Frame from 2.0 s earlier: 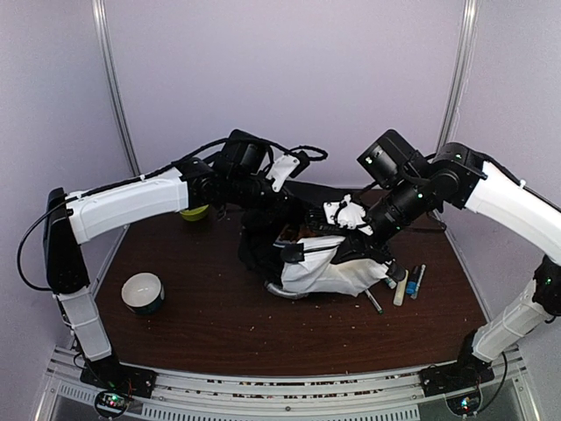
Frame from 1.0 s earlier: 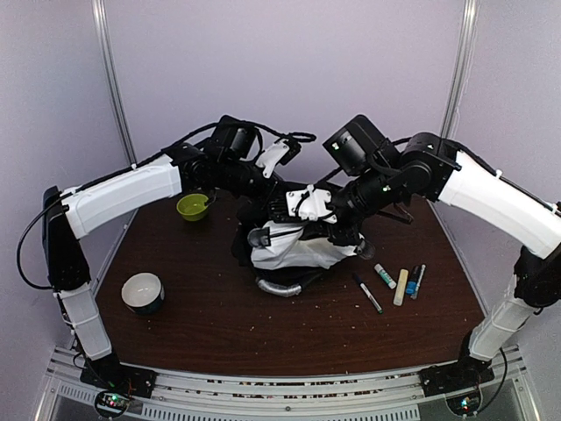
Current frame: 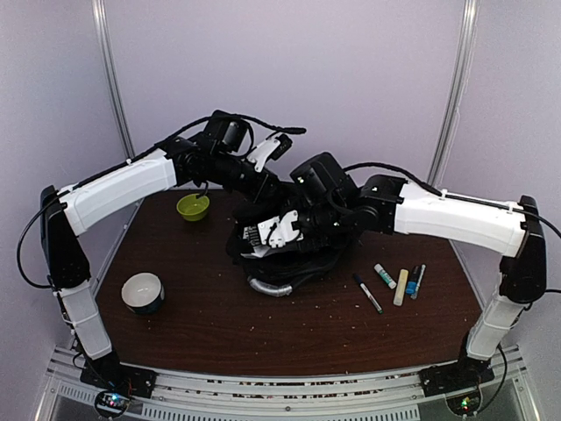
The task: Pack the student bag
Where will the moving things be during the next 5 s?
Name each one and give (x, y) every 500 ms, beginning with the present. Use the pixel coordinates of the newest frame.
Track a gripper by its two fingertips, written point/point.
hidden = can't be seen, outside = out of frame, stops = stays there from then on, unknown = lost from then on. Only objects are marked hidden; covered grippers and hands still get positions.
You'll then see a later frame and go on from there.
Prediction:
white pouch with black ends: (282, 242) (280, 235) hidden hidden hidden (280, 226) (284, 237) hidden hidden hidden hidden
robot's left gripper: (284, 193)/(285, 193) (284, 193)/(285, 193) (281, 192)/(281, 193) (277, 187)/(278, 188) (276, 194)/(277, 195) (285, 202)/(286, 202) (284, 222)/(285, 223) (282, 261)/(282, 262) (283, 257)/(283, 258) (275, 255)/(284, 262) (188, 227)/(204, 233)
robot's right gripper: (281, 229)/(280, 226) (281, 222)/(280, 220) (284, 212)/(283, 210) (287, 202)/(286, 199) (293, 218)/(290, 198) (307, 249)/(302, 226) (324, 287)/(318, 261) (352, 295)/(351, 275) (333, 261)/(334, 242) (326, 252)/(327, 234) (326, 239)/(329, 222)

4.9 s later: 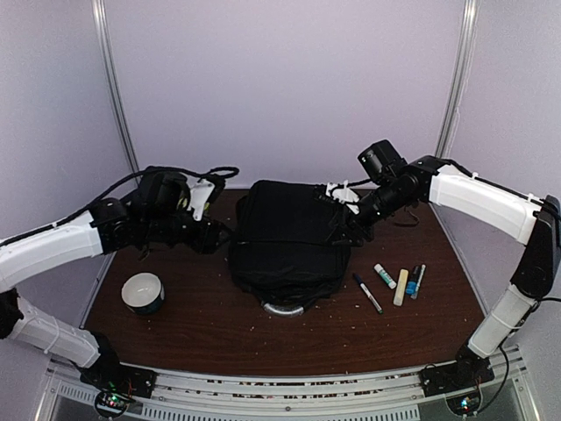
robot's left gripper: (215, 226)/(231, 234) (176, 249)/(189, 251) (208, 259)/(219, 263) (218, 262)/(228, 267) (228, 259)/(233, 262) (229, 262)/(229, 262) (232, 280)/(232, 280) (220, 278)/(223, 280) (212, 272)/(223, 278) (214, 272)/(223, 277) (217, 271)/(230, 280)
robot's right gripper: (328, 244)/(330, 227) (317, 230)/(324, 215) (316, 238)/(322, 224) (316, 242)/(323, 228) (316, 243)/(322, 229) (314, 245)/(321, 232) (312, 252)/(318, 240) (312, 262)/(318, 246) (287, 291)/(288, 266) (287, 284)/(287, 274) (299, 282)/(299, 281)

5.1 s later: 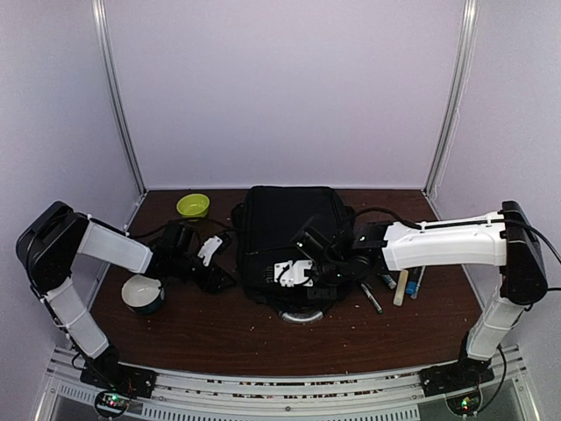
robot's left gripper: (226, 275)/(235, 283) (239, 272)/(243, 277) (235, 276)/(235, 276) (231, 282)/(231, 282) (229, 285)/(229, 286) (240, 300)/(240, 301) (275, 311)/(276, 312) (278, 304)/(283, 315) (256, 283)/(262, 301) (273, 286)/(276, 305) (282, 289)/(283, 294)
robot's right gripper: (302, 284)/(302, 283) (303, 287)/(303, 285) (298, 294)/(297, 278) (263, 260)/(267, 248) (256, 254)/(263, 247) (247, 253)/(254, 249) (248, 254)/(255, 250) (276, 226)/(284, 224) (328, 225)/(336, 219) (360, 264)/(364, 253) (364, 273)/(368, 261)

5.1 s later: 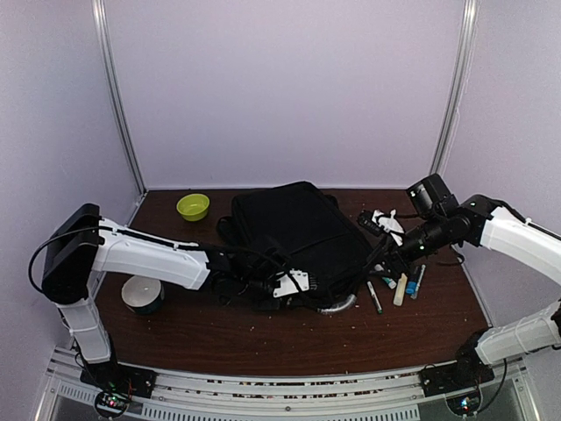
black backpack: (298, 246) (301, 226) (302, 225) (303, 224) (304, 224) (304, 224) (305, 225) (305, 228) stops
white pen with dark blue cap: (373, 293) (374, 291) (375, 291) (376, 292) (376, 292) (376, 292) (376, 297) (376, 303) stops
robot's left gripper: (283, 288)/(283, 291) (303, 261)/(304, 262) (310, 256)/(311, 257) (313, 252)/(314, 253) (313, 252)/(314, 253) (312, 253)/(313, 254) (309, 264)/(309, 265) (289, 265)/(296, 274) (301, 259)/(314, 293) (307, 255)/(318, 288) (299, 258)/(313, 291)
robot's right gripper: (364, 273)/(368, 262) (353, 266)/(358, 259) (324, 270)/(330, 264) (313, 276)/(323, 267) (315, 267)/(321, 263) (327, 262)/(328, 262) (336, 273)/(337, 273) (343, 273)/(343, 273) (345, 281)/(345, 281) (345, 282)/(351, 277) (339, 285)/(348, 280)

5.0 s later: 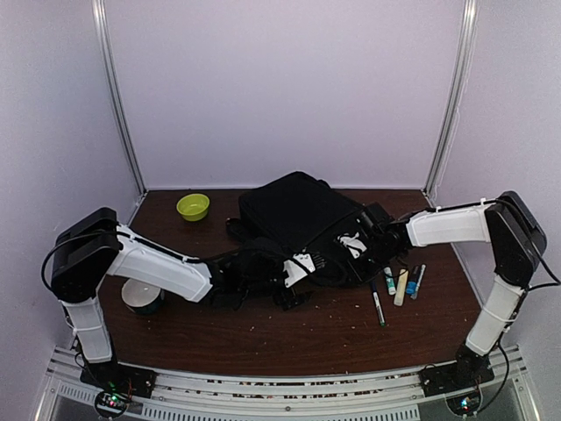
black backpack: (307, 230) (307, 230) (307, 230) (307, 231) (307, 232) (306, 233) (304, 234) (302, 235) (285, 239) stops
robot's left gripper: (299, 258)/(312, 291) (298, 262)/(312, 296) (294, 261)/(309, 294) (307, 253)/(320, 288) (314, 250)/(322, 280) (332, 261)/(334, 271) (325, 268)/(325, 270) (307, 267)/(307, 268) (281, 270)/(282, 272) (273, 267)/(288, 293) (311, 259)/(326, 275)
robot's right gripper: (339, 284)/(348, 279) (336, 285)/(348, 278) (338, 284)/(341, 282) (343, 271)/(344, 270) (346, 280)/(347, 279) (349, 281)/(349, 280) (363, 275)/(364, 275) (370, 266)/(371, 266) (355, 264)/(356, 264) (351, 268)/(351, 268) (349, 263)/(349, 263)

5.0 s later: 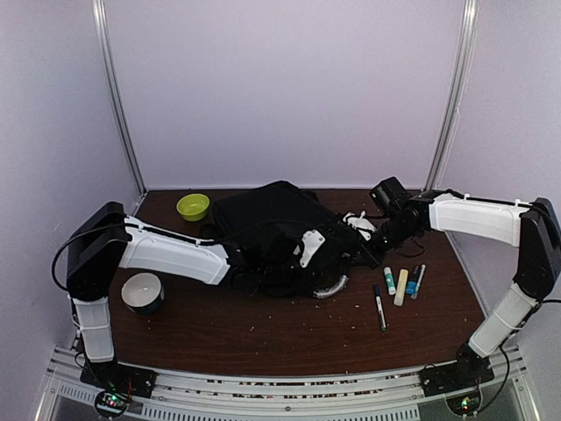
black backpack: (282, 239) (282, 240) (277, 248) (280, 251) (272, 257) (271, 258) (271, 258) (275, 258) (281, 257) (287, 257) (287, 257)
robot's left gripper: (311, 259)/(326, 275) (315, 266)/(317, 267) (297, 277)/(298, 279) (267, 273)/(281, 293) (290, 263)/(306, 288) (300, 274)/(314, 298) (310, 280)/(311, 281) (306, 282)/(307, 283) (306, 282)/(307, 284) (337, 272)/(339, 276) (290, 214)/(316, 242)
robot's right gripper: (349, 263)/(349, 263) (357, 262)/(358, 262) (362, 255)/(363, 254) (357, 265)/(357, 265) (333, 286)/(333, 285) (329, 288)/(329, 288) (332, 284)/(333, 283) (345, 275)/(346, 274) (352, 262)/(357, 257) (392, 237)/(399, 230) (405, 241)/(413, 232)

